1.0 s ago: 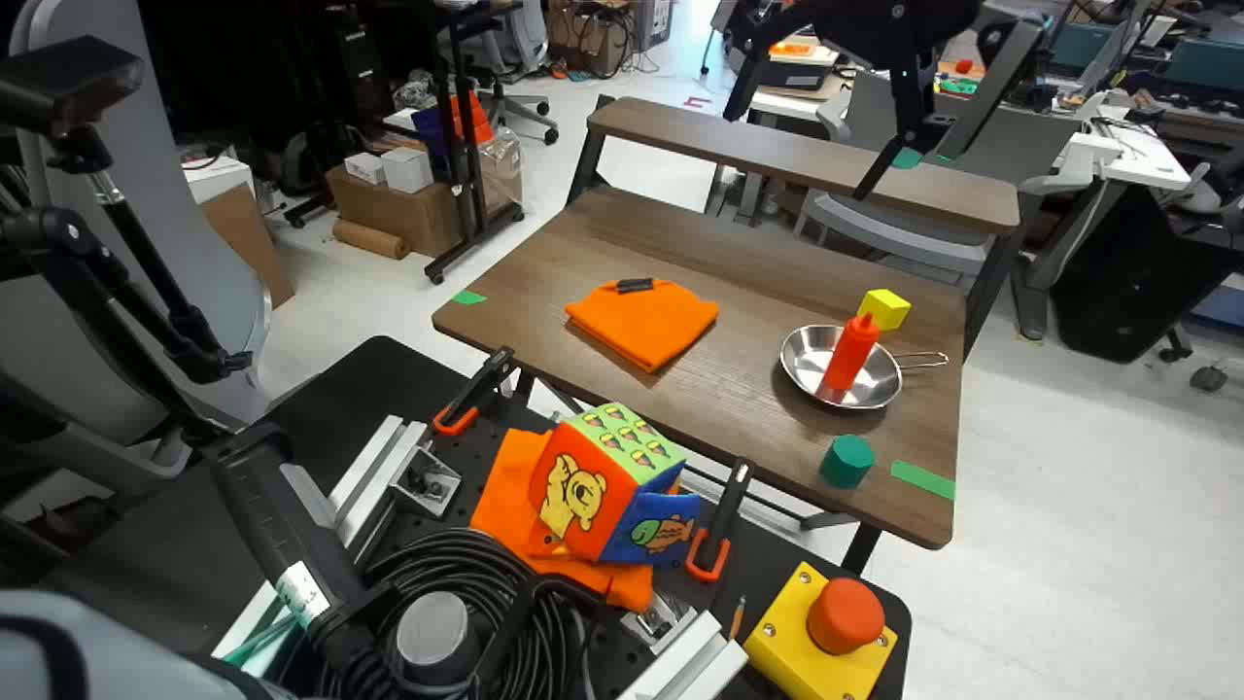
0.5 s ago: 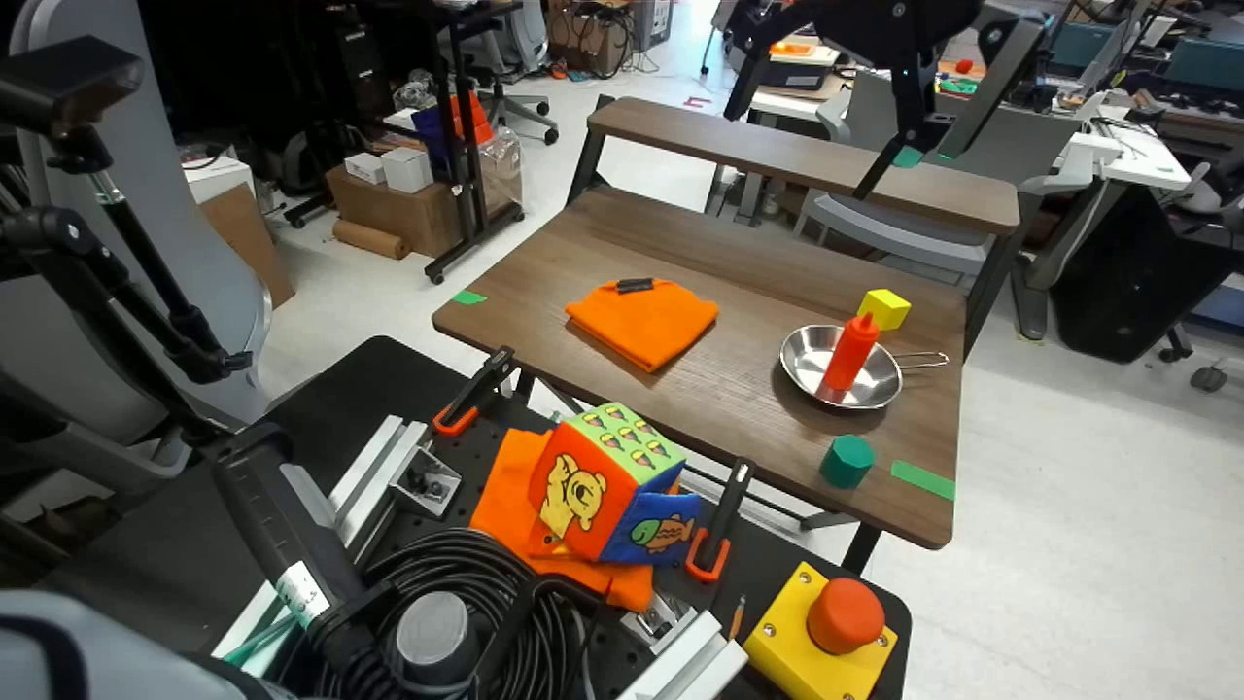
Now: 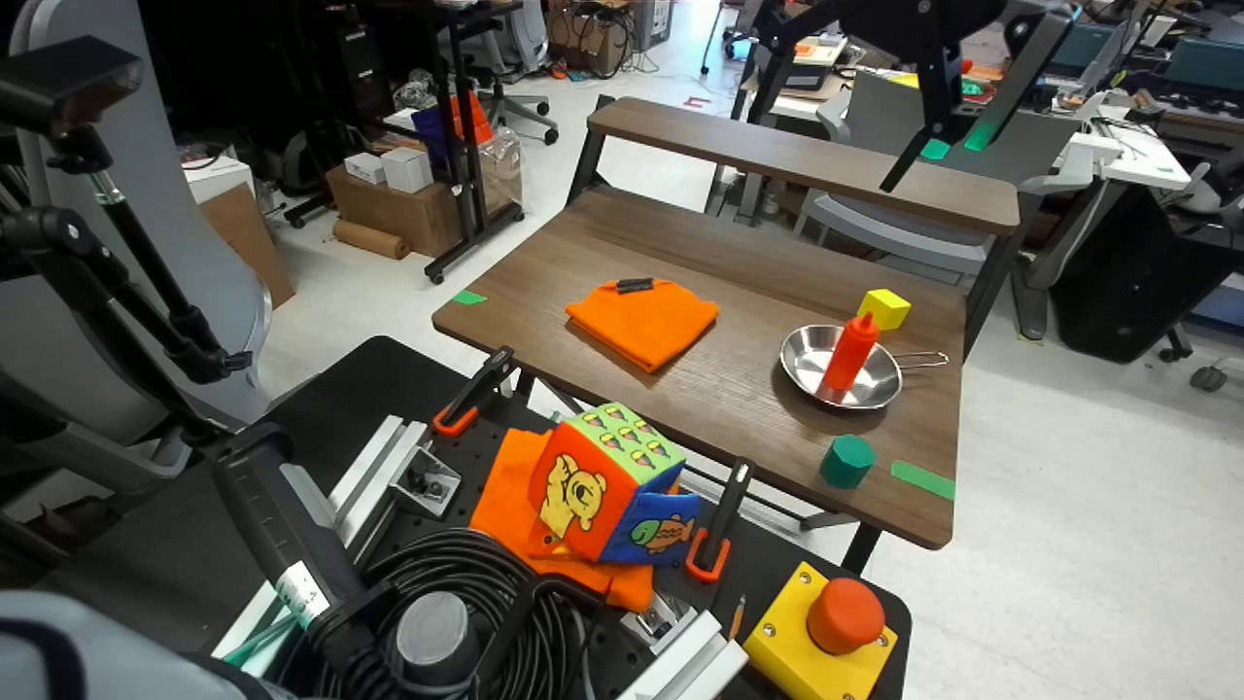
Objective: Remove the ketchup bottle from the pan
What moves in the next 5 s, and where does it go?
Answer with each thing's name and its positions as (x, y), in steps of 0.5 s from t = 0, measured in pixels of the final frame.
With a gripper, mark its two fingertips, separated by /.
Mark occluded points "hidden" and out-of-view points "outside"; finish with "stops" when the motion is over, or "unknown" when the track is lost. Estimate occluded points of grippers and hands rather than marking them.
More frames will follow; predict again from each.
red ketchup bottle: (849, 356) (849, 356) (849, 356) (849, 356) (849, 356) (853, 349) (865, 312) (876, 200) (807, 181) (786, 229) (797, 255)
gripper: (888, 184)/(769, 118) (956, 192)/(846, 144) (951, 259)/(855, 215) (927, 323)/(843, 279) (907, 344)/(831, 303) (887, 372)/(831, 342) (875, 329)/(845, 315) (905, 185)/(873, 174) (823, 187)/(795, 178) (799, 237)/(774, 229) (809, 260)/(784, 254)

